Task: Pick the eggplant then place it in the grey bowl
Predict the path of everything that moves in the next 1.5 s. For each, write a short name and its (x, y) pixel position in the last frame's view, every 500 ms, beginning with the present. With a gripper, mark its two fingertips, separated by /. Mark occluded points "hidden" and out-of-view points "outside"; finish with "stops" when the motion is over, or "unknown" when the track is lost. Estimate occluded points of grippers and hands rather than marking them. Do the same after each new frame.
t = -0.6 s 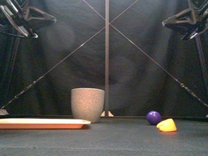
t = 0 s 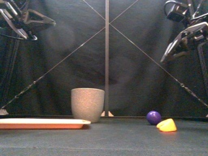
left gripper: (56, 23)/(55, 24) (55, 26)/(54, 27) (55, 28)/(54, 29) (55, 29)/(54, 30)
right gripper: (161, 62)/(163, 63) (155, 85)/(167, 86) (150, 105)/(163, 109) (150, 116)/(164, 121)

